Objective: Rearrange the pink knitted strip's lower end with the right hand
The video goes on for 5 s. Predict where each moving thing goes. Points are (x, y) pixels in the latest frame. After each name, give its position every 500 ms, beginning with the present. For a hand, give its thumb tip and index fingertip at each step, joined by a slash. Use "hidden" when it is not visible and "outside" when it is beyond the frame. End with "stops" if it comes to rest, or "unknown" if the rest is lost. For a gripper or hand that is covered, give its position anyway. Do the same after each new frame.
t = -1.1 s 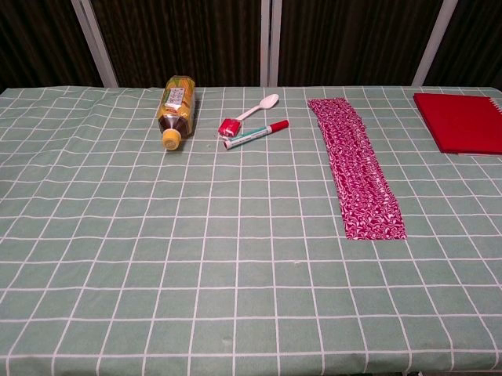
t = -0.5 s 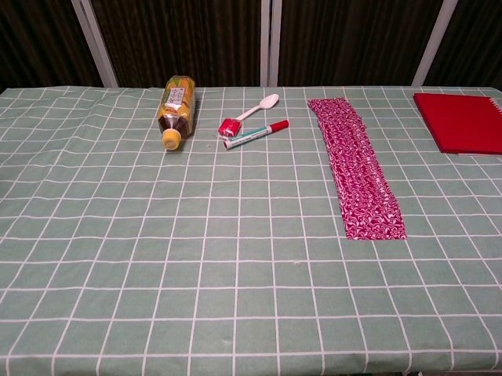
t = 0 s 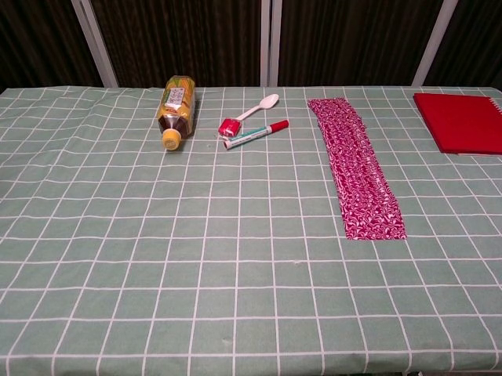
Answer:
pink patterned playing card: (374, 224) (374, 224) (374, 224) (374, 224) (385, 225) (424, 228) (464, 233) (464, 233) (464, 233) (464, 233) hidden
pink patterned playing card: (372, 217) (372, 217) (372, 217) (372, 217) (374, 217) (379, 216) (380, 215) (380, 215) (380, 215) (373, 216) (353, 218)
pink patterned playing card: (371, 211) (371, 211) (371, 211) (371, 211) (371, 211) (371, 211) (371, 211) (371, 211) (371, 211) (365, 212) (351, 214)
right robot hand: outside (500, 237)/(447, 205) (460, 248)/(408, 220) (413, 243)/(367, 219) (428, 250)/(380, 226) (468, 253)/(419, 229) (500, 248)/(458, 227) (489, 222)/(441, 201) (445, 225)/(400, 204) (424, 234)/(381, 215) (403, 240)/(359, 219)

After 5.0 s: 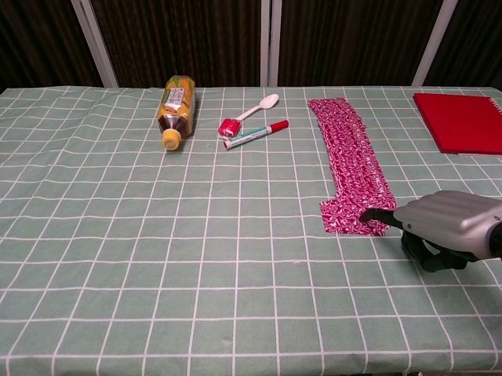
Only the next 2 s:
pink patterned playing card: (353, 218) (328, 226) (298, 233) (276, 247) (272, 250)
pink patterned playing card: (351, 214) (342, 216) stops
right robot hand: (403, 240)/(359, 219) (378, 248)/(333, 227) (349, 255)/(305, 234) (328, 263)/(284, 245) (347, 193)/(300, 171)

